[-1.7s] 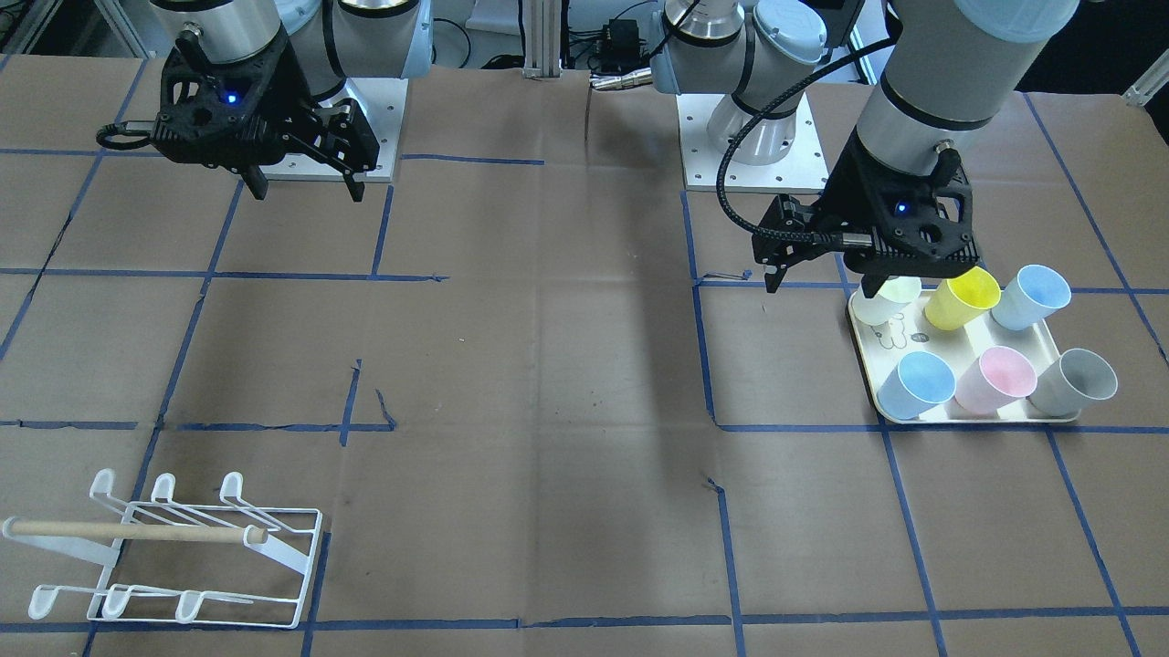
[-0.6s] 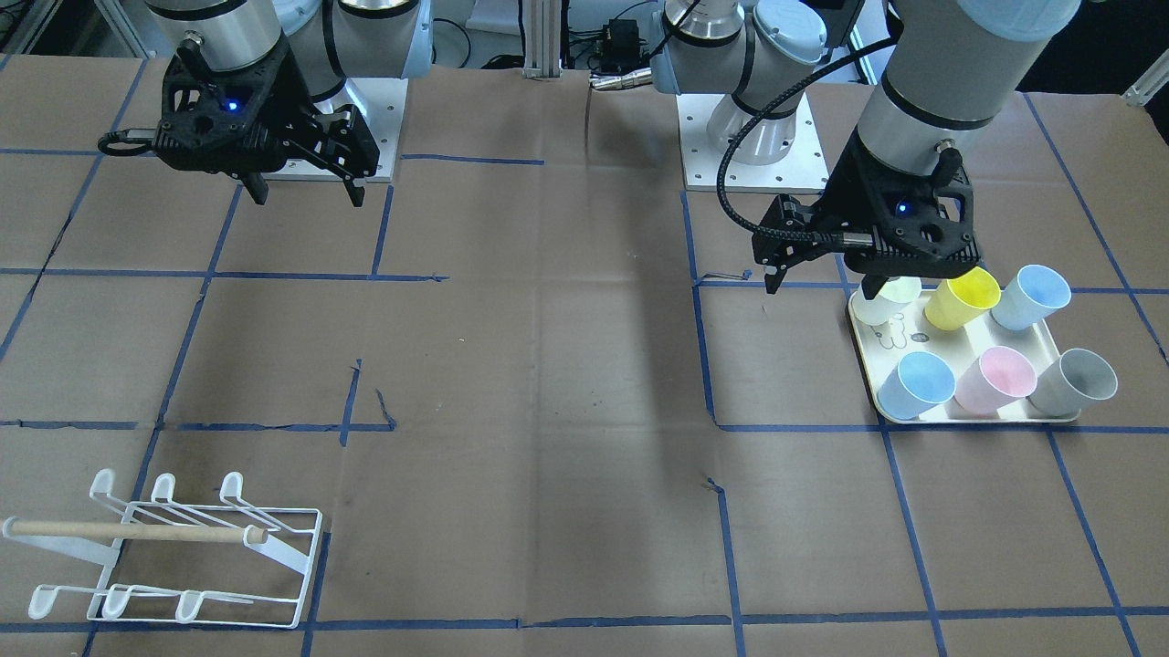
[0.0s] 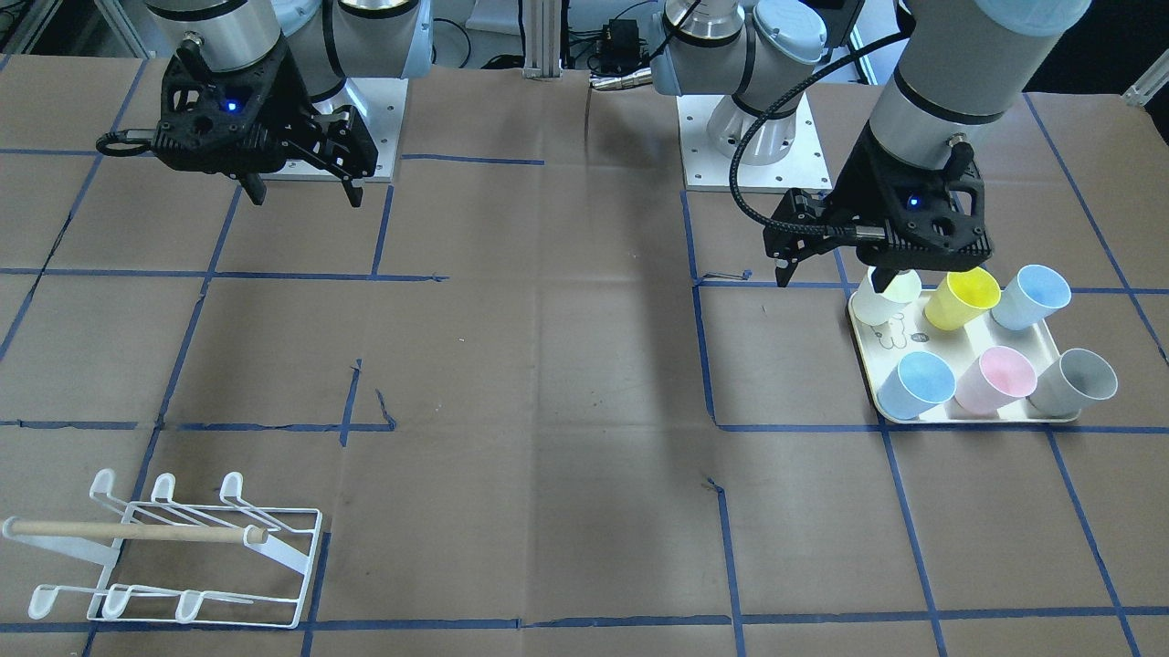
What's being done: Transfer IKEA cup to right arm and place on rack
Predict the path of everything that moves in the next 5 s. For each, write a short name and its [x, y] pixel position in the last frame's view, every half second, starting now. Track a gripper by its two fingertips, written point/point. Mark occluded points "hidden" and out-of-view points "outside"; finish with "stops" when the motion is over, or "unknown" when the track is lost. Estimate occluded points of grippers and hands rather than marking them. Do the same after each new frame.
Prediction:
light blue cup: [915, 385] [915, 385] [915, 385] [915, 385] [915, 385] [915, 385] [915, 385] [915, 385] [940, 384] [978, 378] [1034, 361]
robot's left gripper: [869, 287]/[782, 282] [931, 288]/[850, 284] [1003, 294]/[928, 294] [979, 323]/[909, 322] [945, 358]/[880, 354] [928, 376]/[866, 373] [928, 376]/[869, 375] [915, 380]/[886, 380] [911, 383]/[910, 383] [957, 365]/[955, 365] [1021, 339]/[1019, 339]
robot's right gripper: [355, 200]/[268, 198] [357, 201]/[270, 199] [359, 205]/[273, 204] [359, 206]/[272, 205] [359, 207]/[273, 205] [360, 208]/[273, 206] [361, 209]/[275, 207] [363, 217]/[279, 215] [363, 228]/[279, 223] [381, 272]/[305, 262] [422, 288]/[355, 291]

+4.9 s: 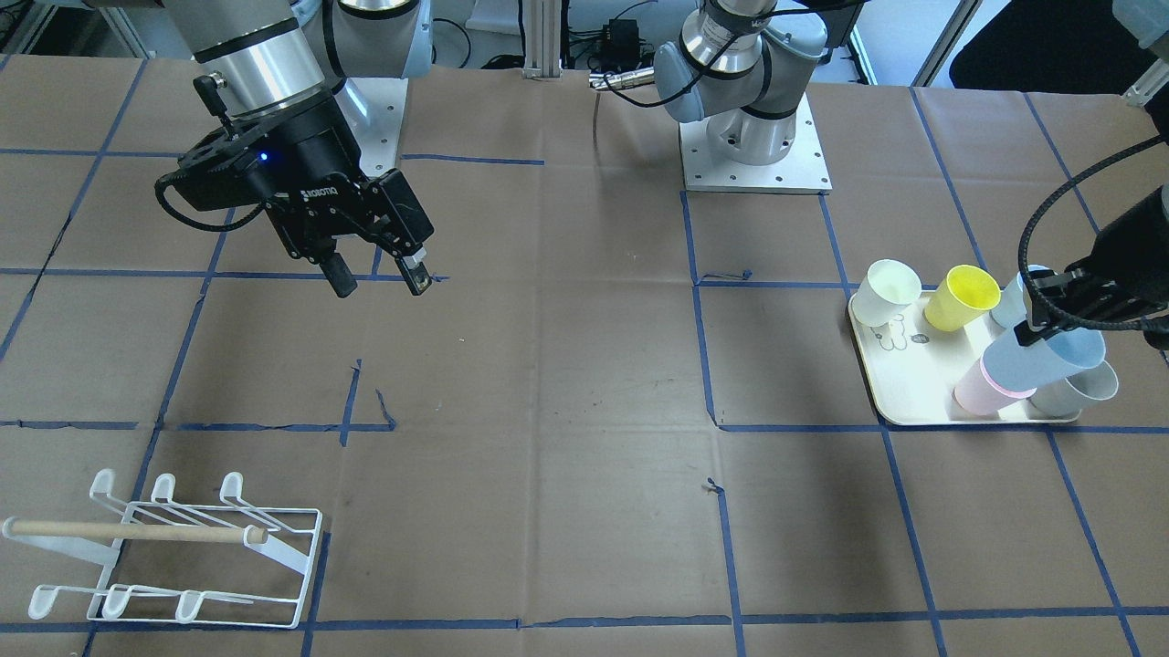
light blue cup: [1041, 356] [978, 404] [915, 452] [853, 500] [756, 470] [655, 431] [560, 394] [556, 385] stops
robot's left gripper: [1020, 339]/[1018, 338] [1003, 382]/[1001, 382] [954, 463]/[952, 462] [843, 460]/[841, 458] [701, 419]/[700, 417] [617, 381]/[616, 379] [560, 351]/[559, 349] [553, 336]/[552, 335] stops
robot's right gripper: [418, 289]/[350, 291] [449, 283]/[391, 301] [443, 263]/[410, 289] [420, 236]/[424, 267] [423, 247]/[436, 272] [464, 267]/[472, 279] [485, 300]/[490, 302] [496, 326]/[498, 326] [501, 356]/[502, 350] [512, 377]/[511, 368] [523, 386]/[519, 375]

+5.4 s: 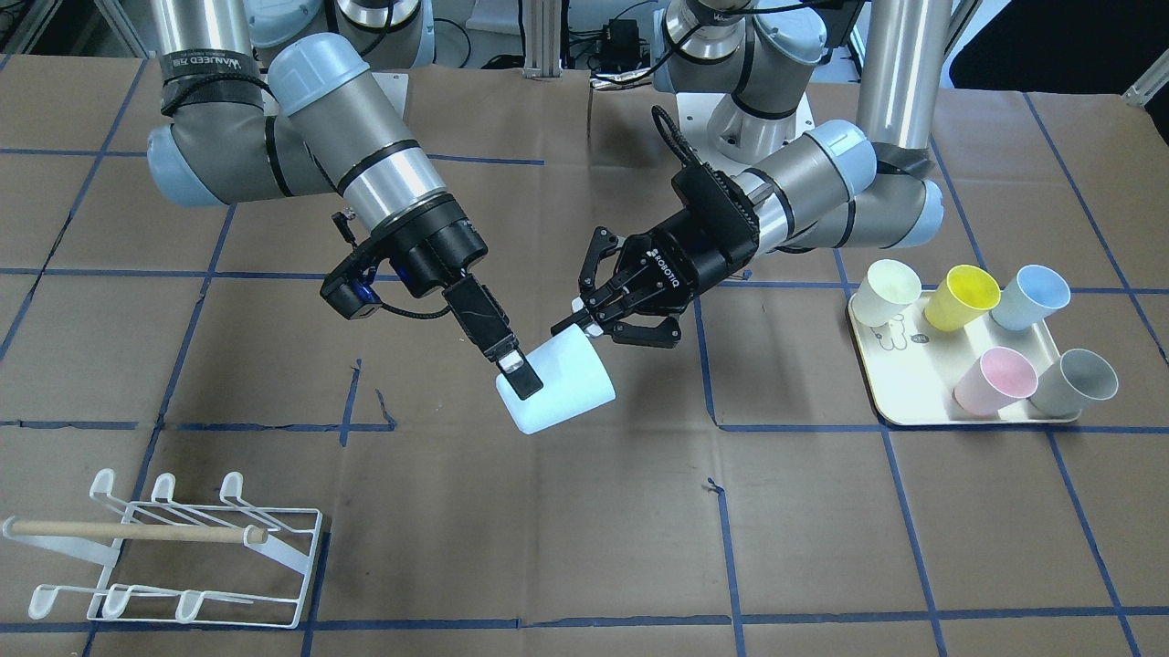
light blue cup: [557, 381] [558, 383] [559, 385] [559, 384] [559, 383] [550, 390] [452, 433] [355, 477] [269, 519] [189, 561] [132, 604]
robot's left gripper: [554, 339]/[553, 337] [556, 341]/[554, 339] [556, 342]/[555, 340] [558, 344]/[553, 337] [571, 358]/[546, 322] [596, 372]/[551, 307] [699, 393]/[639, 313] [826, 470]/[744, 400] [918, 525]/[821, 492] [899, 413]/[812, 405] [860, 319]/[777, 322]
robot's right gripper: [530, 388]/[526, 376] [535, 389]/[529, 377] [539, 390]/[535, 380] [540, 390]/[535, 381] [539, 389]/[535, 380] [534, 393]/[530, 384] [434, 439]/[441, 428] [360, 465]/[338, 468] [269, 503]/[209, 512] [169, 574]/[90, 584] [145, 599]/[69, 606]

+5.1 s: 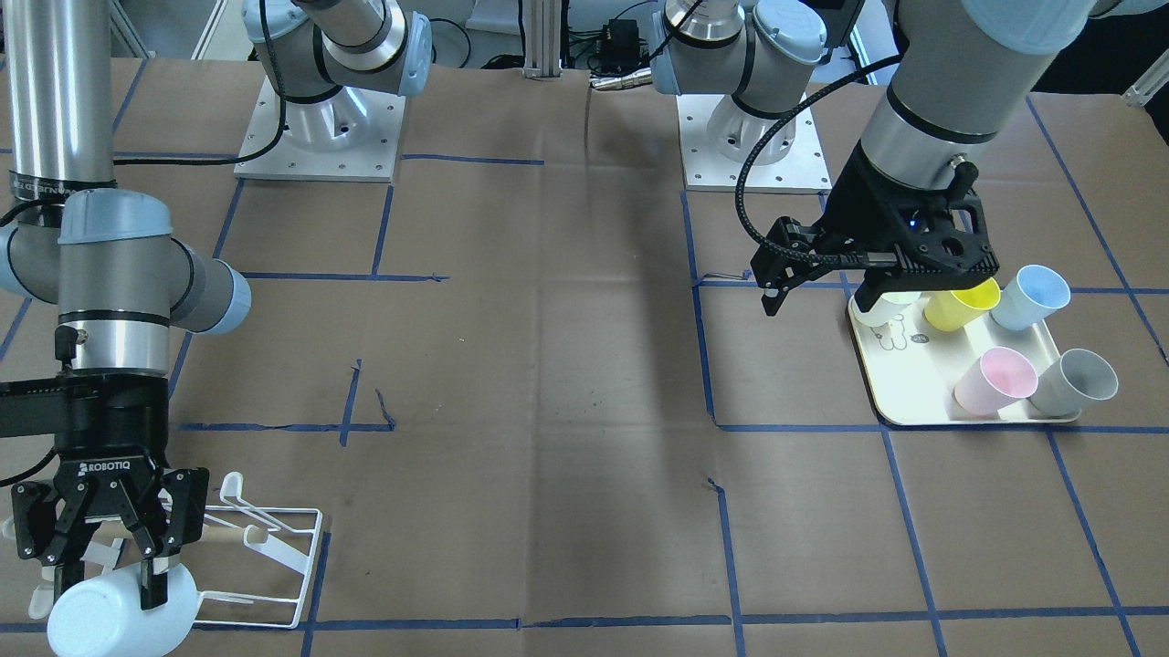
light blue cup: [122, 611] [151, 612] [181, 613] [204, 612] stops
white cup: [886, 292] [886, 292] [886, 292] [886, 292] [886, 292] [886, 292] [886, 292] [890, 293] [895, 295] [912, 306] [966, 351]
robot's left gripper: [856, 309]/[772, 313] [886, 286]/[802, 286] [963, 244]/[888, 242] [952, 224]/[888, 220] [945, 243]/[884, 240] [923, 284]/[865, 283] [894, 289]/[839, 288] [888, 281]/[834, 281] [880, 285]/[849, 285] [895, 294]/[894, 294] [975, 298]/[974, 298]
robot's right gripper: [148, 601]/[72, 607] [165, 607]/[92, 613] [186, 598]/[116, 604] [201, 587]/[105, 594] [200, 575]/[97, 585] [206, 498]/[91, 516] [264, 383]/[151, 410] [363, 335]/[274, 376] [401, 295]/[345, 340] [416, 290]/[405, 325] [436, 283]/[439, 316]

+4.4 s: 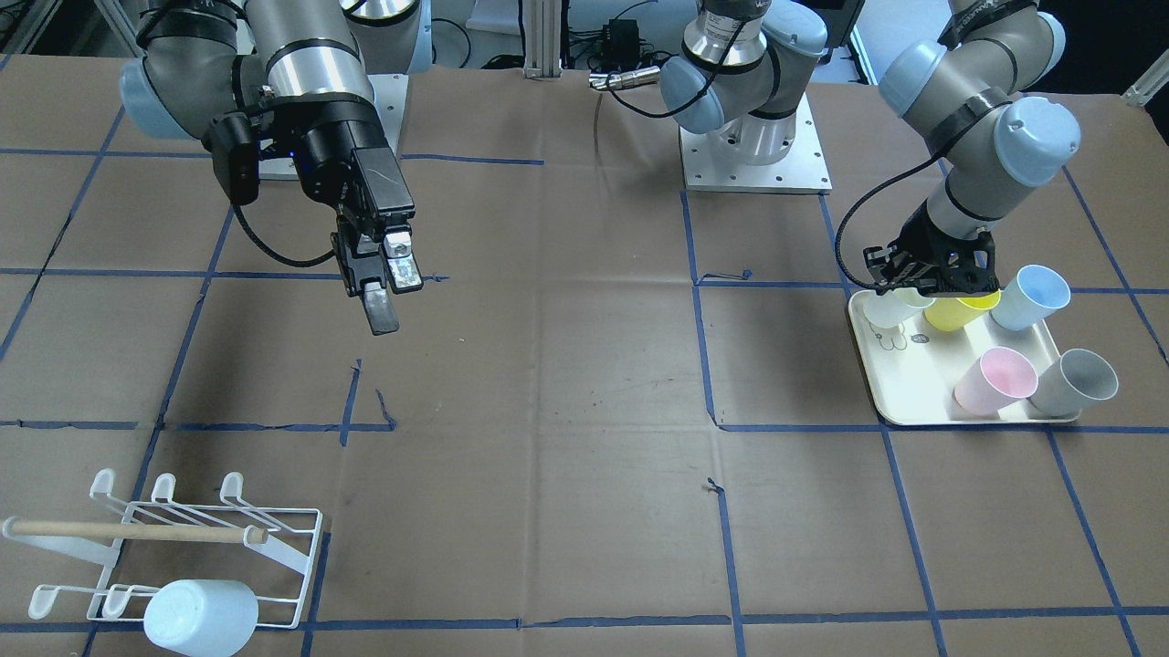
white cup: [899, 296] [953, 341] [1007, 386] [1034, 424] [927, 428] [820, 432] [716, 434] [658, 392] [604, 354] [602, 347] [601, 343]
robot's left gripper: [884, 292]/[881, 292] [952, 300]/[951, 300] [1040, 315]/[1038, 315] [1020, 406]/[1018, 405] [952, 459]/[950, 458] [829, 457]/[827, 455] [706, 385]/[704, 383] [644, 336]/[642, 334] [605, 315]/[604, 313] stops
robot's right gripper: [408, 291]/[390, 329] [435, 284]/[435, 317] [437, 285]/[443, 317] [433, 289]/[441, 320] [429, 293]/[438, 321] [429, 294]/[440, 322] [433, 303]/[449, 324] [448, 323]/[459, 336] [484, 322]/[488, 331] [509, 320]/[511, 327] [555, 337]/[551, 341]

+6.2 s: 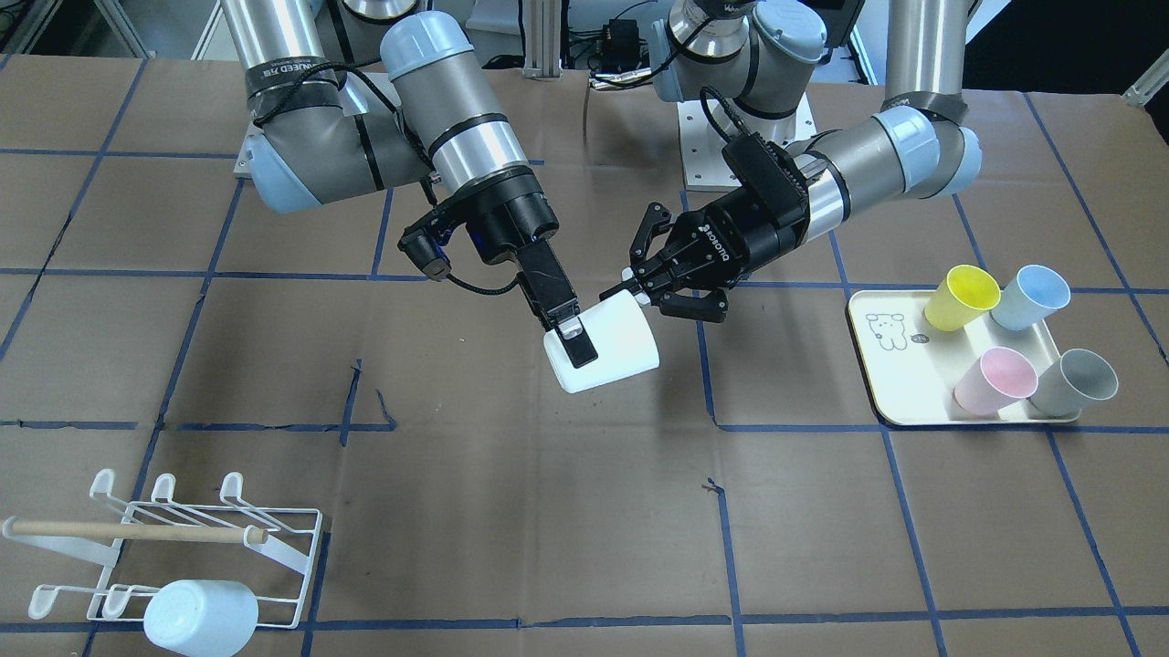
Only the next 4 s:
white cup: [601, 343] [602, 342] [603, 340] [604, 339] [602, 339] [547, 368] [499, 390] [307, 446] [132, 496]
robot's left gripper: [602, 306]/[601, 304] [602, 306]/[601, 304] [602, 306]/[601, 304] [621, 330]/[593, 282] [676, 351]/[625, 273] [789, 385]/[725, 310] [893, 469]/[813, 411] [898, 475]/[812, 463] [891, 363]/[803, 363]
robot's right gripper: [582, 360]/[575, 360] [585, 361]/[578, 361] [589, 364]/[583, 363] [589, 363]/[583, 363] [589, 361]/[583, 362] [557, 381]/[555, 380] [456, 424]/[443, 429] [318, 468]/[287, 475] [142, 510]/[90, 508]

